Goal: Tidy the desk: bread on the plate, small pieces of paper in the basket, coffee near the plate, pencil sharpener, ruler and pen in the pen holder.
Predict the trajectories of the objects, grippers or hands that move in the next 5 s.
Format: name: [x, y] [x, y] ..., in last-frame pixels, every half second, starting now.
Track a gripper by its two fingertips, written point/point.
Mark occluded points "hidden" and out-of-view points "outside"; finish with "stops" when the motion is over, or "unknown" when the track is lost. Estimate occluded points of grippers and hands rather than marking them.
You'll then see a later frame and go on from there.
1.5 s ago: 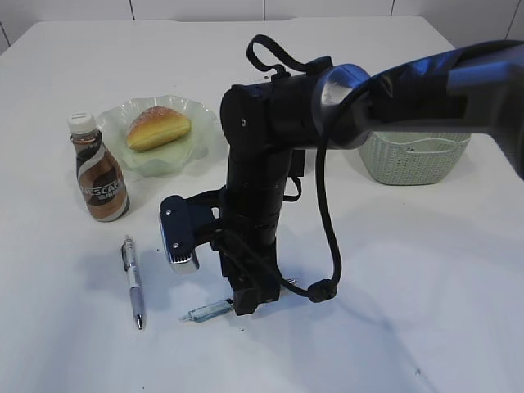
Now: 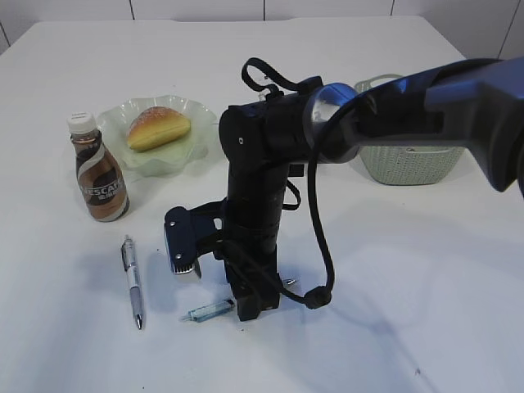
light blue pen: [238, 300] [238, 300] [238, 300] [238, 300] [238, 300] [239, 299] [239, 288] [238, 260] [246, 201] [257, 135] [264, 88]
robot's right gripper: [247, 316]/[235, 283] [249, 319]/[238, 286] [249, 319]/[238, 287] [248, 320]/[237, 288] [244, 314]/[237, 294] [240, 304]/[240, 297] [243, 314]/[245, 306] [230, 264]/[235, 258] [244, 202]/[250, 198] [263, 130]/[270, 128] [265, 81]/[271, 78]

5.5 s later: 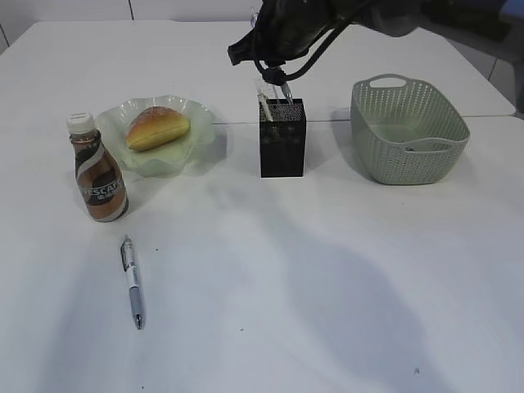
light blue pen: [272, 57] [268, 51] [265, 55] [265, 65] [266, 73] [274, 83] [277, 87] [277, 96] [279, 109] [282, 122] [282, 123]
robot's right gripper: [272, 55]/[279, 53] [264, 56]/[271, 53] [268, 47]/[275, 44] [270, 60]/[277, 58] [270, 68]/[276, 65] [274, 75]/[279, 72] [287, 86]/[293, 83] [279, 90]/[285, 88] [280, 94]/[288, 91] [271, 98]/[283, 94] [290, 80]/[302, 74]

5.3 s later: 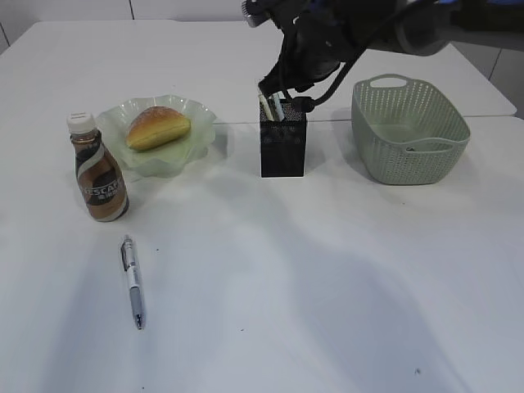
robot's left gripper: outside outside outside outside outside/[2, 165] [25, 214]/[56, 201] [102, 228]/[130, 217] [107, 241]/[136, 232] [63, 263]/[95, 254] [104, 258]/[135, 250] [112, 270]/[142, 263]
robot's right gripper: [299, 80]/[311, 72] [312, 106]/[324, 97] [303, 98]/[316, 90] [333, 42]/[350, 35] [446, 167]/[463, 157] [468, 188]/[485, 178] stops

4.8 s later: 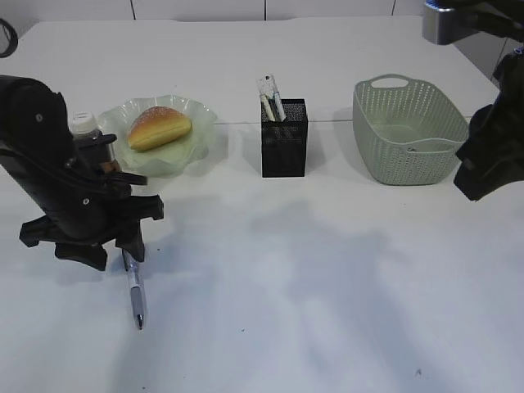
white pen with grey grip: [133, 282] [133, 282] [133, 282] [133, 282] [133, 282] [125, 286] [115, 297] [103, 307] [96, 310] [110, 275] [145, 205]
robot's left gripper: [109, 264]/[140, 257] [115, 269]/[144, 261] [119, 267]/[148, 260] [118, 278]/[148, 270] [115, 284]/[146, 277] [117, 290]/[130, 288] [116, 296]/[121, 295] [100, 308]/[105, 308] [94, 311]/[99, 312] [113, 270]/[117, 271] [149, 194]/[154, 194]

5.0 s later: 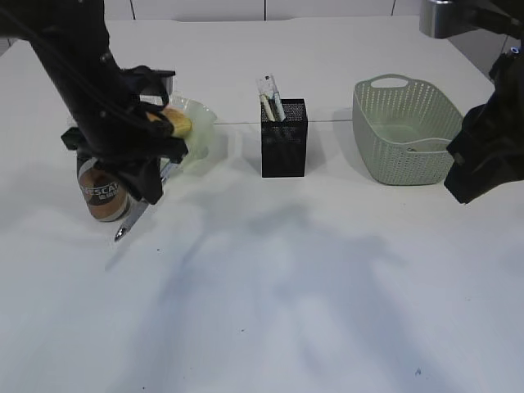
white pen with grey grip: [148, 199] [198, 122] [233, 52] [260, 33] [279, 50] [280, 59] [280, 69] [280, 77] [280, 84] [283, 105] [287, 126]
robot's left gripper: [152, 186]/[157, 187] [205, 119]/[209, 120] [233, 44]/[237, 45] [268, 30]/[272, 30] [280, 51]/[284, 52] [281, 57]/[285, 58] [281, 70]/[285, 71] [281, 77]/[285, 78] [281, 86]/[285, 87] [280, 92]/[286, 93] [274, 97]/[292, 100]
robot's right gripper: [457, 191]/[474, 181] [462, 189]/[479, 179] [466, 188]/[483, 178] [470, 184]/[487, 173] [471, 182]/[488, 171] stops

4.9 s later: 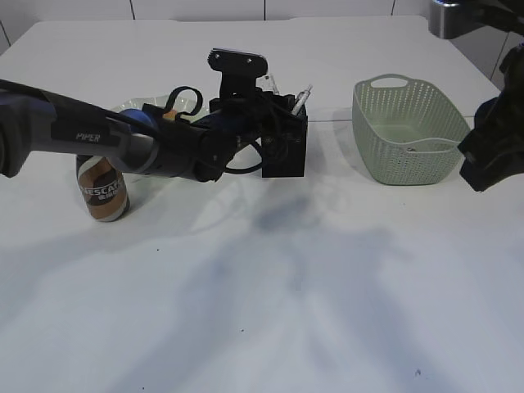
robot's left gripper: [275, 97]/[292, 100] [275, 84]/[293, 88] [252, 52]/[267, 56] [231, 5]/[248, 10] outside outside stops
robot's right gripper: [473, 180]/[490, 169] [473, 180]/[490, 169] [487, 151]/[505, 140] outside outside stops

